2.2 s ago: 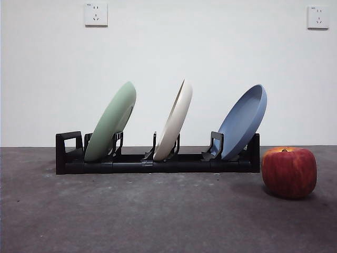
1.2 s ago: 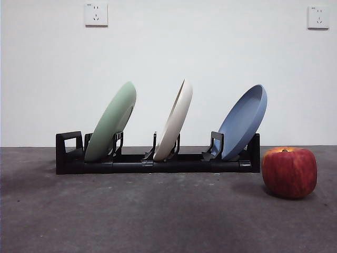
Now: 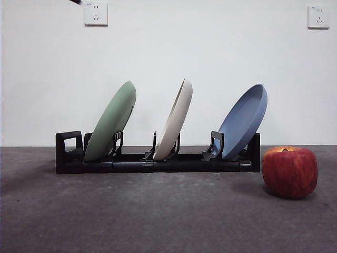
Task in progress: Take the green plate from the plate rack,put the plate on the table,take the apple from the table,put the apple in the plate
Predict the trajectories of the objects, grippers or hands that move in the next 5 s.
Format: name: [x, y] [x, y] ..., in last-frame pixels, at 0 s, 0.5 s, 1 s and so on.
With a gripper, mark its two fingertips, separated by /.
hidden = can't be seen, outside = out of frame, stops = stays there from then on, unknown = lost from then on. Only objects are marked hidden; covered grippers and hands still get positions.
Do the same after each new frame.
green plate: [111, 121] [111, 121] [111, 121] [114, 105] [120, 53] hidden [127, 48] [146, 155] [146, 178] [147, 186] [147, 186]
left gripper: outside [112, 52]/[134, 41] [120, 90]/[139, 85] [134, 72]/[139, 73] [141, 24]/[147, 26] outside outside [192, 135]/[199, 141] [190, 176]/[200, 183] [191, 120]/[218, 113] outside
right gripper: outside [220, 0]/[260, 11] [228, 0]/[269, 16] [232, 0]/[273, 19] [233, 0]/[275, 20] [240, 0]/[282, 25] [245, 1]/[289, 27] [248, 4]/[293, 29] [248, 4]/[293, 29] [254, 8]/[301, 31] outside

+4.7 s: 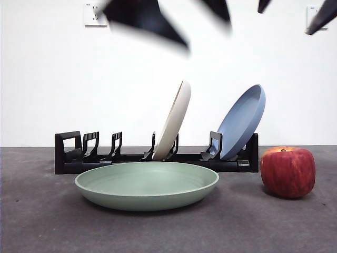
red apple: [289, 172] [289, 172] [289, 172] [289, 172] [288, 172] [218, 100] [148, 60] [154, 156] [152, 166] stops
right gripper: [260, 12]/[308, 34] outside [303, 87]/[336, 98] [274, 135]/[324, 145] [264, 169]/[314, 168] [195, 96]/[240, 104] [124, 55]/[170, 67] [132, 161]/[174, 154] [129, 166]/[173, 157] [124, 110]/[174, 113] [150, 27]/[199, 33]

